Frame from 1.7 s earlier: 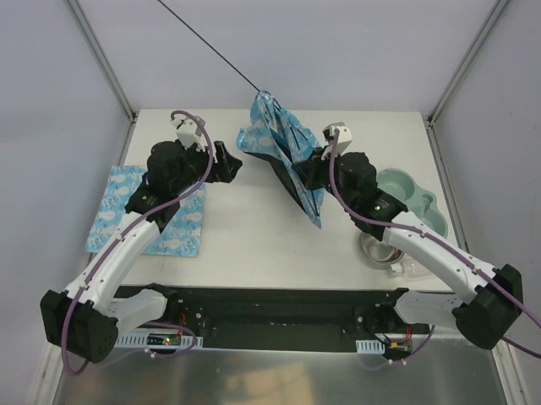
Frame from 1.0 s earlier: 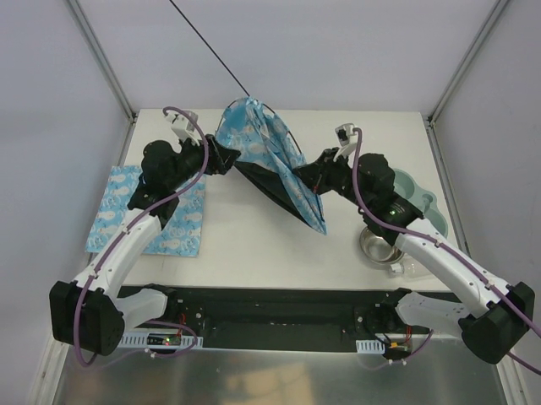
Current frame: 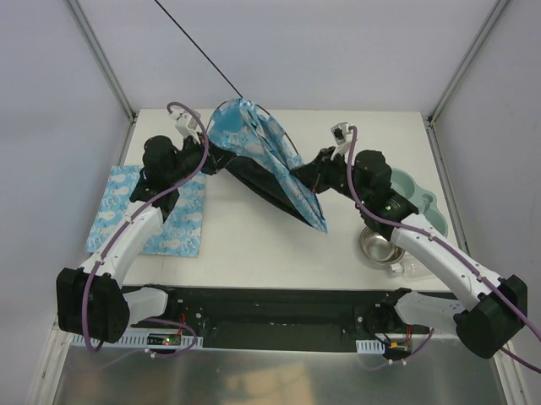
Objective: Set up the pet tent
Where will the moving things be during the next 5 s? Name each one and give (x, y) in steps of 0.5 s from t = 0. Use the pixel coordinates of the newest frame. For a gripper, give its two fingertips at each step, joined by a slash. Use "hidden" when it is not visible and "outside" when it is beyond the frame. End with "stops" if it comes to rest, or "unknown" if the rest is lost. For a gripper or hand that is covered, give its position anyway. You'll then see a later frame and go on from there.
blue patterned pet tent: (265, 158) (277, 159) (288, 165) (288, 167) (287, 173) (287, 171) (290, 164) (305, 153) (320, 137) (317, 117) (269, 138)
thin black tent pole: (224, 77) (214, 79) (210, 93) (215, 131) (234, 172) (242, 179) (247, 175) (254, 169) (262, 161) (267, 164) (262, 206)
robot's left gripper: (235, 151)/(236, 152) (240, 149)/(240, 149) (250, 162)/(251, 162) (239, 182)/(252, 188) (215, 193)/(234, 203) (176, 180)/(202, 185) (147, 200)/(176, 201) (143, 208)/(172, 208) (141, 201)/(171, 202) (140, 194)/(169, 197) (152, 186)/(181, 187)
robot's right gripper: (292, 170)/(293, 170) (293, 156)/(315, 149) (299, 150)/(314, 146) (307, 187)/(314, 187) (299, 172)/(311, 176) (224, 185)/(240, 192) (197, 191)/(211, 201) (205, 189)/(205, 189) (239, 162)/(240, 162) (257, 157)/(257, 157) (253, 204)/(254, 204)

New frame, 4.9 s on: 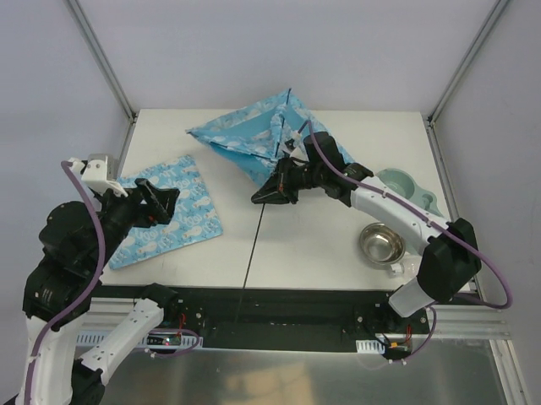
blue patterned pet tent: (270, 137) (255, 147) (239, 157) (247, 144) (246, 134) (249, 140) (250, 140) (249, 139) (250, 137) (254, 130) (261, 124)
thin black tent pole: (263, 205) (257, 210) (252, 215) (252, 198) (252, 184) (253, 191) (254, 191) (251, 189) (250, 182) (252, 170) (253, 163)
robot's left gripper: (149, 186)/(178, 187) (177, 195)/(202, 196) (180, 195)/(205, 196) (184, 191)/(209, 191) (189, 183)/(214, 185) (206, 185)/(229, 189) (239, 205)/(255, 206) (248, 218)/(251, 219) (247, 208)/(247, 208) (249, 187)/(250, 187) (254, 180)/(254, 180)
robot's right gripper: (253, 200)/(253, 200) (250, 223)/(251, 223) (241, 208)/(242, 208) (241, 193)/(242, 194) (242, 176)/(242, 176) (249, 176)/(249, 176) (250, 169)/(250, 170) (248, 164)/(248, 165) (249, 151)/(258, 162) (252, 150)/(264, 164) (244, 171)/(247, 172)

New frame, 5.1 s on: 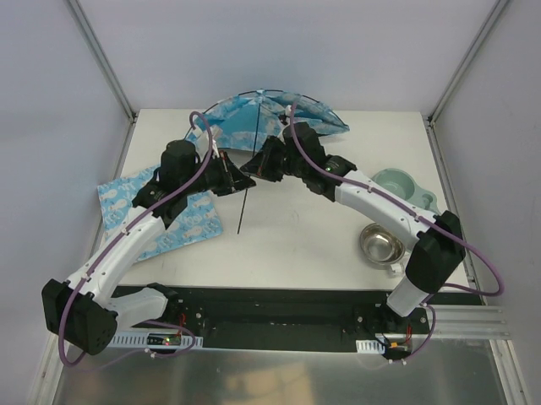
blue patterned pet tent: (264, 122) (265, 123) (267, 123) (266, 114) (265, 116) (263, 115) (263, 109) (262, 107) stops
thin black tent pole: (253, 161) (254, 161) (258, 160) (253, 148) (249, 150) (248, 145) (252, 126) (255, 117) (257, 111) (255, 107) (255, 106)
robot's left gripper: (253, 180)/(254, 180) (249, 208)/(253, 208) (250, 208)/(251, 208) (248, 194)/(249, 194) (236, 189)/(250, 188) (196, 163)/(218, 158) (218, 148)/(237, 142) (251, 139)/(267, 138) (272, 130)/(286, 131) (273, 132)/(288, 131) (278, 123)/(283, 123)
robot's right gripper: (243, 169)/(243, 169) (245, 169)/(245, 169) (244, 162)/(253, 166) (241, 176)/(246, 177) (241, 179)/(241, 179) (237, 173)/(237, 173) (237, 142)/(237, 142) (239, 128)/(239, 128) (237, 127)/(237, 127) stops

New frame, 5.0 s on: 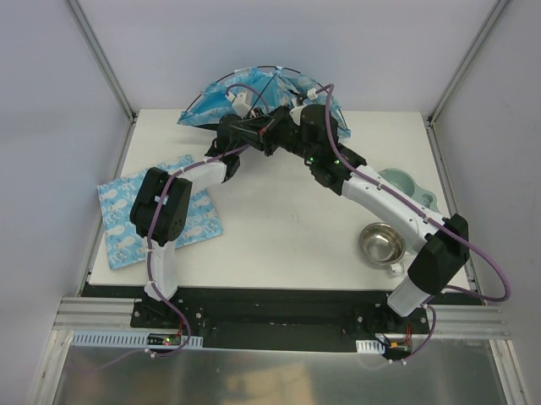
blue patterned pet tent: (264, 105) (260, 103) (259, 102) (262, 102) (265, 102) (266, 105) (265, 105) (260, 109) (262, 109) (273, 111) (281, 112)
thin black tent pole: (255, 105) (262, 114) (270, 117) (278, 110) (287, 104) (276, 101) (277, 101) (265, 101) (280, 103) (287, 102) (288, 101)
robot's left gripper: (279, 123)/(282, 123) (280, 127)/(280, 127) (270, 133)/(270, 133) (264, 140)/(265, 140) (260, 155)/(261, 155) (259, 159)/(259, 159) (254, 162)/(254, 162) (251, 161)/(252, 161) (248, 161)/(249, 161) (249, 160)/(250, 160) (248, 165)/(249, 165)
robot's right gripper: (233, 126)/(233, 126) (238, 130)/(238, 130) (251, 139)/(251, 139) (265, 131)/(265, 131) (274, 122)/(274, 122) (260, 122)/(260, 122) (262, 121)/(262, 121) (247, 130)/(247, 130) (243, 142)/(248, 144) (241, 151)/(241, 152) (251, 147)/(251, 147)

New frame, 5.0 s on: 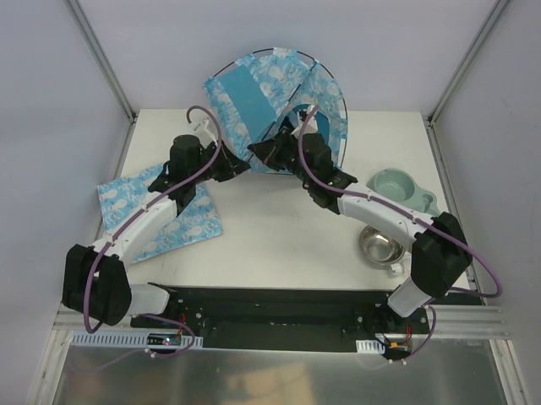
blue patterned pet tent: (280, 111) (274, 110) (261, 107) (253, 105) (249, 104) (248, 104) (247, 104) (251, 109) (258, 113) (260, 115) (265, 118)
thin black tent pole: (288, 101) (290, 101) (287, 103) (284, 102) (277, 101) (274, 100) (271, 100) (265, 101) (264, 102) (261, 103) (257, 106)
robot's right gripper: (252, 145)/(252, 145) (255, 140)/(255, 140) (258, 136)/(258, 136) (258, 134)/(258, 134) (253, 125)/(253, 125) (252, 125)/(252, 125) (250, 128)/(250, 128) (245, 139)/(245, 139) (245, 143)/(245, 143) (243, 146)/(243, 146) (240, 148)/(240, 148)

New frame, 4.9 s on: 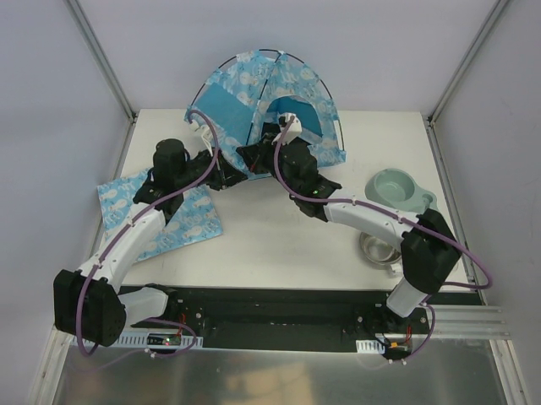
blue patterned pet tent: (265, 116) (272, 130) (271, 161) (270, 161) (270, 158) (288, 164) stops
thin black tent pole: (257, 105) (256, 114) (264, 133) (264, 133) (262, 131) (282, 130) stops
blue patterned square mat: (156, 211) (156, 211) (156, 211) (156, 211) (156, 211) (156, 211) (156, 211) (156, 211) (156, 211) (160, 206) (169, 205)
robot's left gripper: (248, 175)/(248, 175) (231, 165)/(242, 173) (221, 162)/(237, 165) (248, 170)/(262, 175) (260, 161)/(261, 162) (261, 164)/(263, 166) (218, 136)/(247, 153) (154, 173)/(191, 181) (151, 196)/(187, 200) (139, 198)/(176, 200) (132, 196)/(171, 196)
robot's right gripper: (240, 148)/(240, 148) (250, 173)/(250, 173) (243, 196)/(260, 193) (276, 192)/(297, 192) (305, 199)/(327, 202) (313, 200)/(335, 204) (282, 211)/(304, 210) (193, 214)/(215, 207) (196, 216)/(218, 207) (203, 214)/(208, 212) (214, 210)/(214, 210)

